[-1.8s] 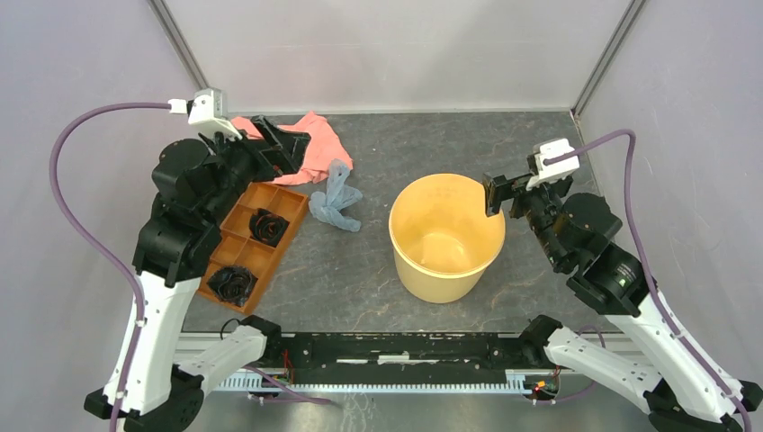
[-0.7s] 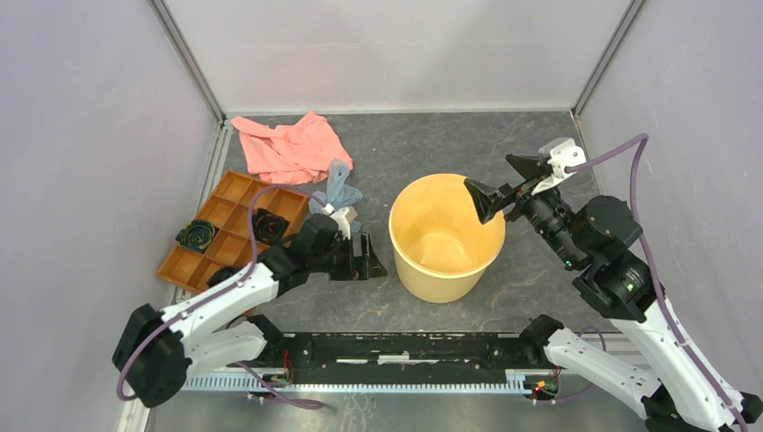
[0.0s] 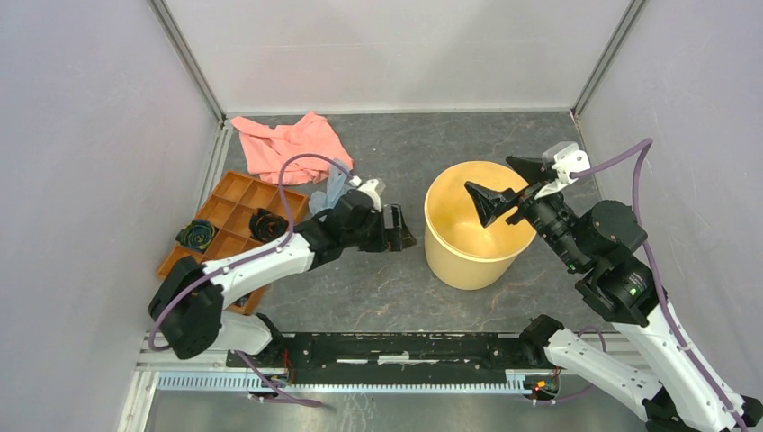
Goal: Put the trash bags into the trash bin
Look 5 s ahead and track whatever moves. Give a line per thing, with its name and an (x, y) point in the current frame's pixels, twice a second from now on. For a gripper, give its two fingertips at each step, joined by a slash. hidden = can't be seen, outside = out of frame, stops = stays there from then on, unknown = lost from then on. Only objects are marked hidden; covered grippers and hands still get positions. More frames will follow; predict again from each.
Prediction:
blue plastic trash bag: (335, 200) (335, 200) (335, 200) (351, 182) (347, 181) (334, 189) (318, 203) (323, 203) (335, 197) (345, 201) (325, 200)
robot's left gripper: (386, 241)/(413, 241) (325, 168)/(354, 159) (335, 169)/(348, 167) (344, 156)/(344, 156) (326, 151)/(326, 151) (319, 156)/(319, 156) (318, 157)/(318, 157) (318, 159)/(318, 159) (297, 158)/(297, 158) (288, 170)/(288, 170) (242, 176)/(242, 176)
robot's right gripper: (466, 180)/(504, 157) (460, 186)/(497, 161) (452, 193)/(487, 166) (434, 192)/(464, 163) (355, 210)/(377, 187) (350, 199)/(378, 180) (342, 193)/(366, 173) (354, 178)/(354, 178) (378, 166)/(378, 166) (389, 167)/(389, 167) (414, 178)/(414, 178)

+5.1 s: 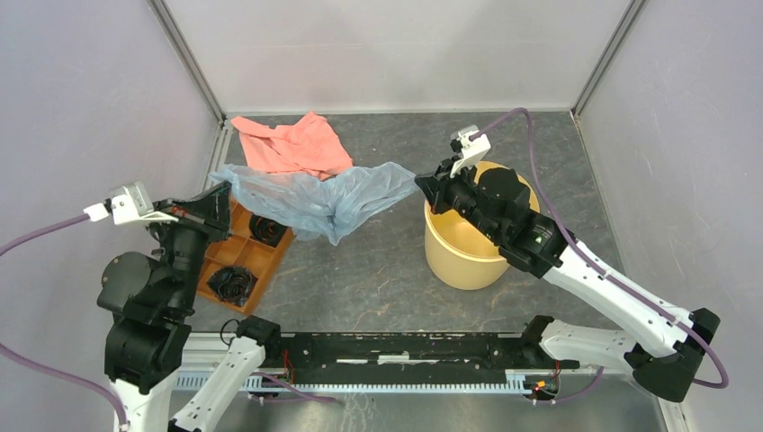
blue plastic trash bag: (317, 199) (318, 216) (307, 220) (295, 208) (309, 200) (306, 200) (310, 202) (318, 204) (348, 192) (356, 228) (351, 229)
robot's left gripper: (228, 180)/(228, 180) (234, 175)/(234, 175) (283, 169)/(283, 169) (256, 152)/(256, 152) (252, 146)/(252, 146) (257, 140)/(257, 140) (256, 138)/(256, 138) (267, 144)/(271, 145) (264, 222)/(292, 210) (277, 244)/(305, 228) (291, 255)/(308, 236)
robot's right gripper: (417, 177)/(417, 177) (408, 179)/(408, 179) (367, 225)/(367, 225) (356, 225)/(370, 199) (372, 205)/(390, 182) (373, 194)/(383, 178) (371, 197)/(378, 182) (380, 183)/(380, 183) (374, 171)/(374, 171) (384, 194)/(384, 194) (394, 205)/(394, 205)

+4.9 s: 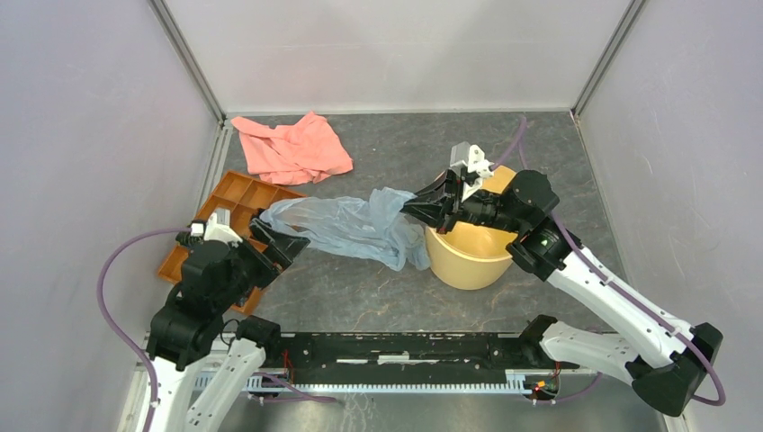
blue plastic trash bag: (351, 227) (356, 246) (357, 244) (362, 197) (343, 109) (317, 73) (316, 139) (312, 122) (302, 79) (305, 120) (319, 135)
robot's left gripper: (287, 258)/(307, 239) (291, 252)/(304, 235) (295, 236)/(295, 236) (301, 204)/(301, 204) (247, 125)/(247, 125) (305, 118)/(305, 118) (293, 165)/(293, 165) (217, 97)/(217, 97) (313, 225)/(313, 225) (200, 156)/(200, 156) (287, 151)/(287, 151)
robot's right gripper: (394, 203)/(394, 203) (402, 213)/(402, 213) (401, 214)/(401, 214) (375, 162)/(375, 162) (405, 107)/(405, 107) (345, 145)/(345, 145) (357, 151)/(357, 151) (402, 88)/(402, 88) (369, 220)/(369, 220) (478, 94)/(478, 94) (357, 165)/(357, 165)

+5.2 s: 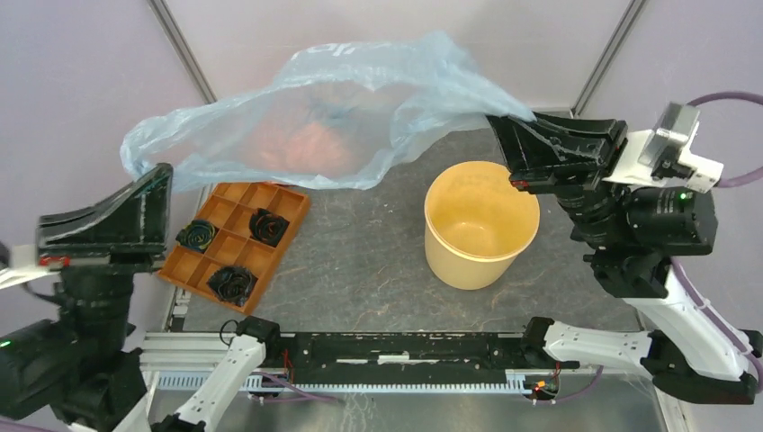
blue plastic trash bag: (327, 119) (326, 145) (307, 192) (314, 234) (348, 210) (333, 216) (331, 221) (339, 192) (433, 120) (528, 160) (491, 173)
robot's left gripper: (181, 151)/(181, 151) (293, 182)/(293, 182) (282, 187)/(282, 187) (281, 167)/(281, 167) (322, 164)/(322, 164) (325, 165)/(325, 165) (327, 164)/(327, 164) (265, 161)/(287, 175) (275, 165)/(300, 173) (307, 162)/(325, 167) (321, 168)/(333, 168)
robot's right gripper: (469, 98)/(469, 98) (362, 185)/(362, 185) (380, 173)/(380, 173) (365, 146)/(365, 146) (327, 179)/(328, 178) (317, 192)/(332, 164) (301, 190)/(321, 166) (345, 132)/(345, 132) (520, 68)/(520, 68) (504, 103)/(504, 103) (484, 96)/(484, 96)

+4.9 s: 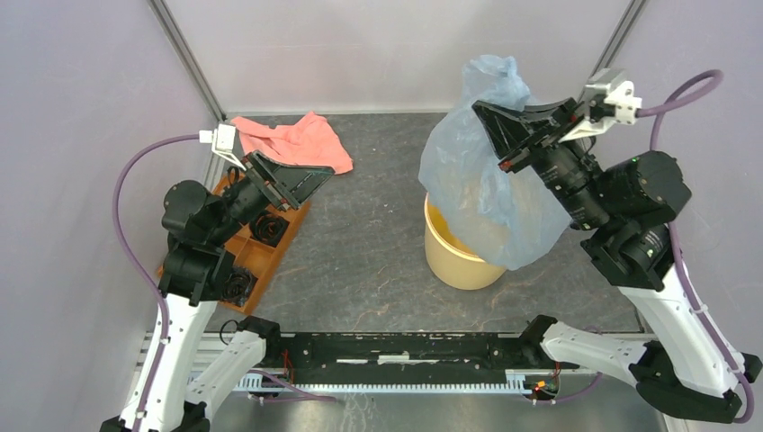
blue plastic trash bag: (492, 174) (484, 162) (476, 190) (485, 183) (499, 180) (486, 185) (472, 191) (481, 193) (495, 188) (493, 186) (475, 193)
yellow trash bin: (480, 224) (480, 224) (480, 224) (480, 224) (480, 224) (473, 225) (458, 227) (460, 229) (478, 229) (477, 239) (456, 247)
robot's left gripper: (320, 168)/(332, 168) (325, 168)/(335, 166) (341, 168)/(349, 166) (437, 206)/(455, 213) (469, 204)/(481, 208) (461, 212)/(471, 215) (411, 228)/(424, 231) (420, 217)/(447, 226) (401, 200)/(433, 208) (426, 212)/(439, 214) (407, 212)/(408, 212)
robot's right gripper: (479, 99)/(479, 99) (480, 75)/(480, 75) (491, 130)/(491, 130) (493, 100)/(493, 100) (480, 103)/(480, 103) (470, 142)/(470, 142) (448, 163)/(448, 163) (470, 154)/(470, 154) (475, 137)/(475, 137) (464, 114)/(464, 114) (439, 141)/(439, 141)

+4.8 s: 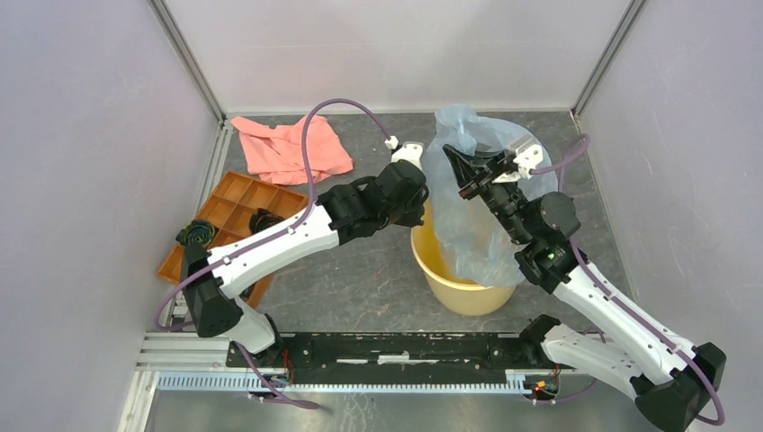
blue plastic trash bag: (489, 195) (452, 190) (434, 185) (433, 182) (435, 182) (436, 181) (428, 182) (419, 191) (411, 208) (414, 220) (413, 224)
yellow trash bin: (470, 251) (436, 242) (419, 236) (418, 235) (418, 235) (418, 235) (419, 235) (418, 237) (413, 237) stops
robot's left gripper: (420, 210)/(421, 210) (379, 207)/(379, 207) (356, 212)/(387, 216) (436, 230)/(467, 249) (434, 228)/(464, 244) (444, 242)/(464, 254) (405, 219)/(405, 219) (391, 230)/(418, 242) (336, 173)/(367, 172) (404, 187)/(421, 189) (402, 222)/(429, 227)
robot's right gripper: (446, 144)/(446, 144) (422, 142)/(422, 142) (414, 137)/(414, 137) (416, 130)/(416, 130) (418, 127)/(418, 127) (419, 124)/(419, 124) (420, 121)/(420, 121) (406, 188)/(406, 188) (416, 236)/(416, 236) (422, 232)/(422, 232) (424, 225)/(424, 225)

